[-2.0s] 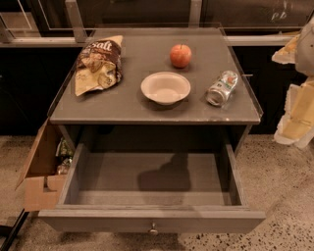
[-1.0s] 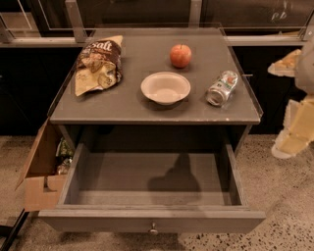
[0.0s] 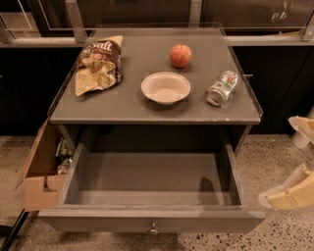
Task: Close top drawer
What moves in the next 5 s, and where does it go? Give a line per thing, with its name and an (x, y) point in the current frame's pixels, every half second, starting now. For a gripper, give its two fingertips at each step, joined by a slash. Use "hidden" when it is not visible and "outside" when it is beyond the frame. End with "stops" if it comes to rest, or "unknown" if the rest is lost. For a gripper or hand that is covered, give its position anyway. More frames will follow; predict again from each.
yellow robot gripper: (290, 120)/(260, 199) (283, 127)/(254, 191) (276, 136)/(255, 182) (269, 146)/(258, 171) (262, 156)/(262, 160) (260, 174)/(260, 178) (256, 197)/(256, 201) (246, 212)/(245, 215) (235, 226)/(234, 230) stops

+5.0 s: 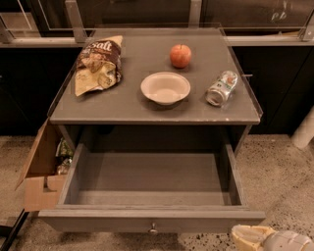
gray top drawer: (154, 178) (154, 178) (154, 178) (154, 174) (154, 169) (154, 164) (155, 159) (155, 156) (155, 153) (155, 150) (155, 146)
yellow robot gripper: (234, 228)/(232, 231) (230, 227)/(229, 230) (226, 225)/(224, 229) (222, 219)/(220, 222) (218, 212)/(216, 215) (217, 209)/(215, 213) (212, 202)/(211, 206) (212, 194)/(211, 198) (212, 189)/(210, 192) (210, 183)/(209, 186) (208, 176)/(207, 179)

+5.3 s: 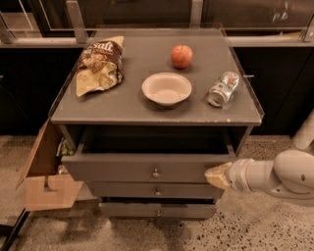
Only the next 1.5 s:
gray top drawer: (156, 144) (155, 143) (156, 136) (156, 136)
yellow robot gripper: (207, 172)/(205, 175) (205, 169)/(204, 172) (211, 160)/(196, 177) (214, 160)/(194, 186)

